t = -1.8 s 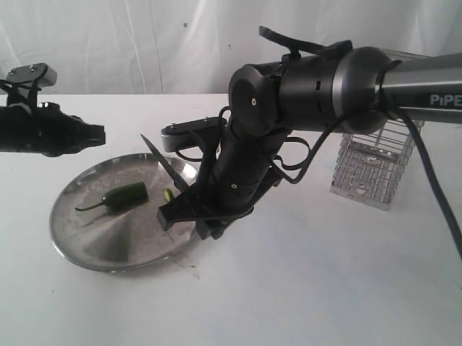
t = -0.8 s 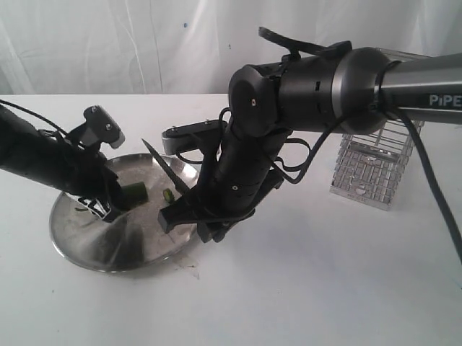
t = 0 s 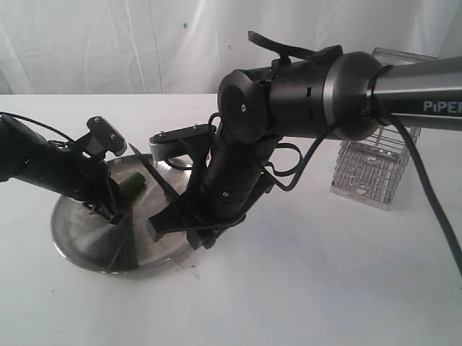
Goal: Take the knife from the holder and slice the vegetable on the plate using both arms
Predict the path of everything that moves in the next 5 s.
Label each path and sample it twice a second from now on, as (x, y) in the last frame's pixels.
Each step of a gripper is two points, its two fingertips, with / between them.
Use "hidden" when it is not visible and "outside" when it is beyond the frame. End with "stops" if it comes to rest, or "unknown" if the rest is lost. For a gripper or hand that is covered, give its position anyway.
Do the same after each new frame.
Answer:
black knife: (169, 190) (179, 179) (179, 179) (178, 193) (176, 207) (176, 214) (177, 216) (178, 217) stops
green cucumber: (126, 190) (139, 215) (135, 205) (136, 207) stops
robot's left gripper: (111, 189)/(127, 201) (127, 209)/(136, 225) (120, 202)/(134, 216) (122, 150)/(124, 151) (163, 156)/(164, 155) (154, 162)/(156, 162) (156, 174)/(158, 174) (154, 175)/(156, 175) (154, 175)/(156, 175) (152, 177)/(154, 177) (150, 179)/(152, 179)
robot's right gripper: (191, 248)/(204, 242) (201, 235)/(213, 229) (201, 235)/(214, 229) (217, 255)/(229, 248) (196, 270)/(208, 264) (197, 265)/(209, 259) (202, 271)/(214, 265) (202, 271)/(214, 264) (200, 269)/(212, 262) (203, 272)/(215, 266) (203, 273)/(215, 266)

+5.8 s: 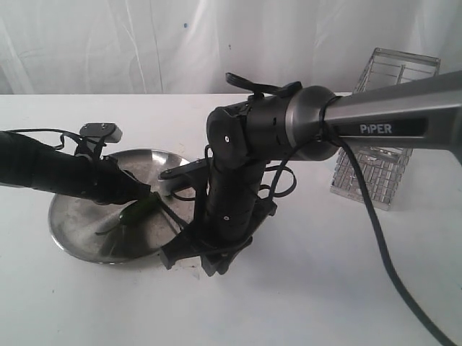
black knife: (181, 223) (182, 225) (183, 226) (183, 226) (183, 226) (185, 228) (195, 228) (198, 219) (180, 186) (167, 181) (167, 200)
green cucumber: (138, 210) (138, 211) (139, 211) (139, 211) (138, 212) (136, 216) (129, 220) stops
small cucumber piece: hidden hidden hidden hidden hidden hidden (165, 192) (164, 187) (154, 189) (148, 189) (148, 186)
robot's left gripper: (146, 200)/(148, 200) (145, 193)/(147, 193) (157, 181)/(159, 181) (169, 187)/(171, 187) (170, 200)/(172, 200) (165, 211)/(167, 211) (165, 208)/(167, 208) (140, 151)/(142, 151) (106, 107)/(109, 107) (93, 109)/(96, 109) (91, 114)/(93, 114)
robot's right gripper: (205, 276)/(217, 269) (206, 279)/(218, 272) (206, 278)/(218, 271) (206, 278)/(218, 271) (205, 277)/(217, 270) (205, 274)/(217, 267) (225, 276)/(236, 267) (233, 272)/(245, 264) (223, 241)/(235, 234) (177, 220)/(190, 214) (182, 215)/(202, 204)

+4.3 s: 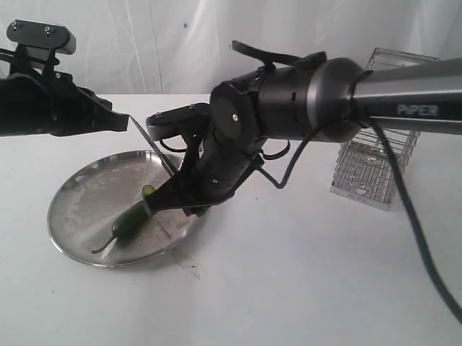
black knife: (166, 162) (167, 200) stops
robot's left gripper: (103, 108)/(105, 108) (91, 112)/(94, 112) (87, 147)/(90, 147) (84, 158)/(87, 159) (84, 158)/(87, 159) (84, 158)/(87, 159) (84, 158)/(87, 159) (84, 158)/(86, 158) (84, 158)/(86, 158) (81, 158)/(84, 158) (71, 132)/(73, 132)
robot's right gripper: (184, 215)/(196, 209) (175, 226)/(196, 215) (207, 204)/(207, 204) outside outside outside outside outside outside outside outside

